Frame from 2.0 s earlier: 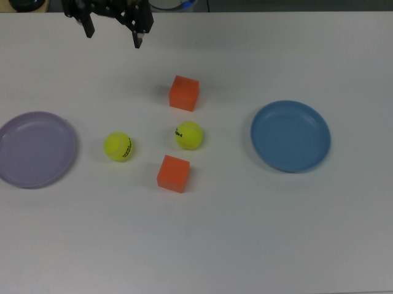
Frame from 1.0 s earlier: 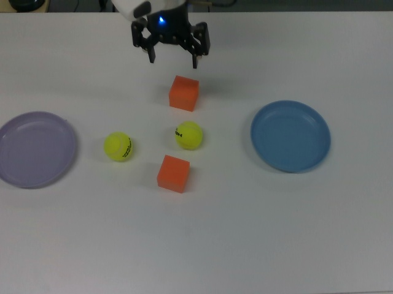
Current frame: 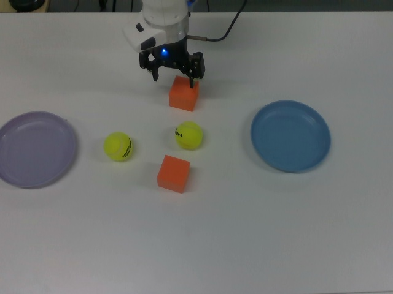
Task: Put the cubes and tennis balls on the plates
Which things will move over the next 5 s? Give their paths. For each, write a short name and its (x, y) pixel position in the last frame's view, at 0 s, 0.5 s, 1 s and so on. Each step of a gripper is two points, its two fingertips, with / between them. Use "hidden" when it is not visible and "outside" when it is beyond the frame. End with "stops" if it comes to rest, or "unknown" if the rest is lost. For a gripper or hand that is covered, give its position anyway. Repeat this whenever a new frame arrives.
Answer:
orange cube: (184, 93) (184, 93) (185, 93) (185, 94) (184, 93) (183, 93) (182, 94) (195, 91) (244, 96) (271, 112) (282, 114)
gripper: (158, 80)/(192, 86) (159, 84)/(192, 90) (163, 85)/(195, 91) (168, 88)/(200, 93) (168, 90)/(200, 95) (168, 90)/(200, 95) (171, 93)/(198, 97) (184, 91)/(208, 93) (236, 93)/(262, 92) (258, 112)/(283, 112) (271, 115)/(295, 114)

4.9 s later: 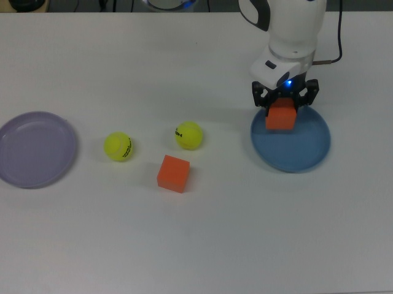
orange cube: (281, 113) (284, 118) (280, 123) stops
orange cube: (174, 174) (174, 174) (174, 174) (174, 174) (174, 174) (174, 174) (174, 174) (172, 174) (172, 174) (208, 161) (253, 136)
gripper: (269, 113)/(293, 113) (271, 117)/(295, 117) (271, 116)/(309, 118) (243, 131)/(283, 137) (172, 147)/(211, 154) (156, 151)/(194, 159) (153, 157)/(189, 165) (153, 162)/(189, 170) (159, 166)/(193, 173) (166, 172)/(191, 177) (253, 124)/(280, 124)

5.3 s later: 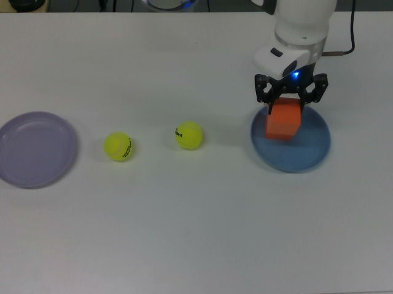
yellow tennis ball: (189, 135) (189, 135) (189, 135) (189, 135) (189, 135) (189, 135) (188, 135) (179, 138) (110, 132) (52, 132) (43, 139)
gripper: (271, 111)/(298, 111) (271, 107)/(296, 107) (266, 102)/(303, 102) (204, 89)/(246, 95) (172, 108)/(209, 116) (167, 120)/(202, 127) (168, 125)/(202, 133) (173, 137)/(197, 142) (107, 131)/(132, 140) (31, 124)/(51, 136) (35, 134)/(55, 147)

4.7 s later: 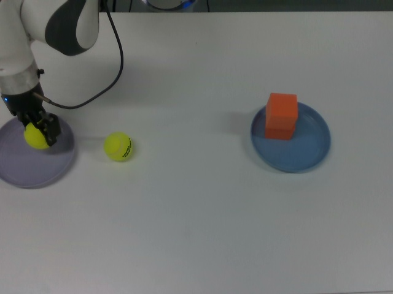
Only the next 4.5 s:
yellow tennis ball: (39, 135) (45, 142) (56, 143) (57, 142) stops
yellow tennis ball: (119, 146) (119, 146) (119, 146) (118, 147) (116, 147) (112, 150) (99, 154) (20, 134) (23, 145) (28, 144)
gripper: (33, 131)/(52, 143) (33, 130)/(58, 146) (99, 126)/(134, 137) (112, 133)/(144, 143) (100, 131)/(132, 142) (102, 144)/(125, 152) (89, 149)/(112, 157) (18, 127)/(36, 141) (10, 130)/(31, 145) (48, 94)/(81, 108)

